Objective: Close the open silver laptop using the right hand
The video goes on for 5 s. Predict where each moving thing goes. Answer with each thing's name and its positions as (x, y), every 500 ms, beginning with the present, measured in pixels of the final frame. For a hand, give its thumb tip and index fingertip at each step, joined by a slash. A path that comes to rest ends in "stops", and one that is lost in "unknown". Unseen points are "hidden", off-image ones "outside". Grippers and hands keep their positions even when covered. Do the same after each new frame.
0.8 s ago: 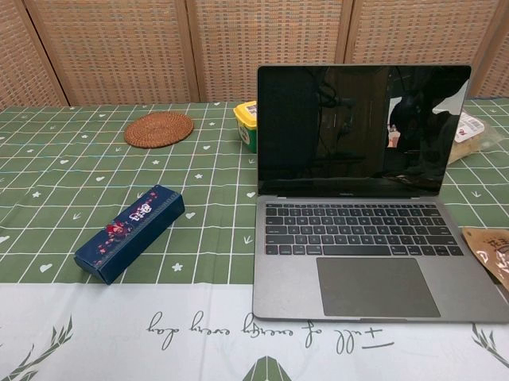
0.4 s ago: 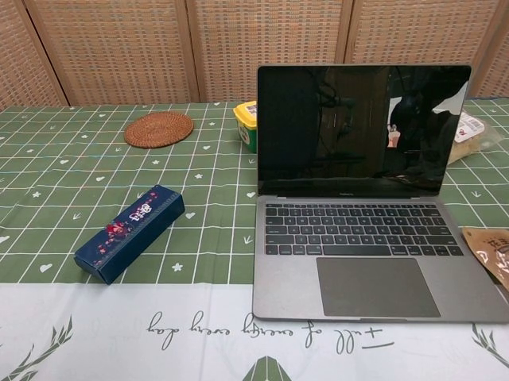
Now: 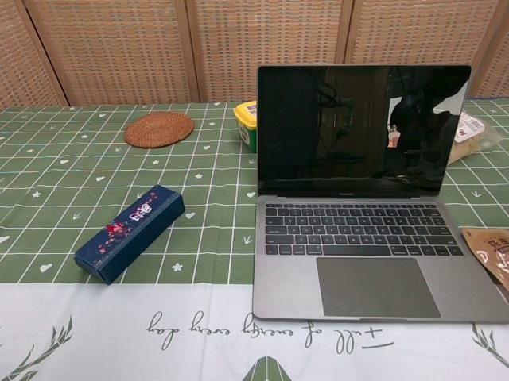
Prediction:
silver laptop: (363, 195) (363, 195) (363, 195) (363, 195) (363, 195) (364, 199) (366, 206) (368, 216) (370, 229) (371, 244) (371, 253)
right robot hand: outside outside (482, 42)/(430, 21) (425, 52)/(383, 37) (416, 59)/(383, 63) (407, 54)/(393, 75) (408, 61)/(401, 90) (418, 79)/(414, 111) (421, 104)/(422, 142) (417, 148)/(425, 187) (418, 184)/(428, 224)

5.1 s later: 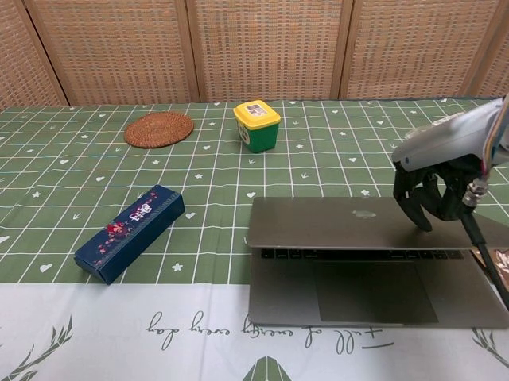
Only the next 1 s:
right robot hand: (418, 191)/(429, 230) (421, 214)/(433, 251) (422, 238)/(435, 275)

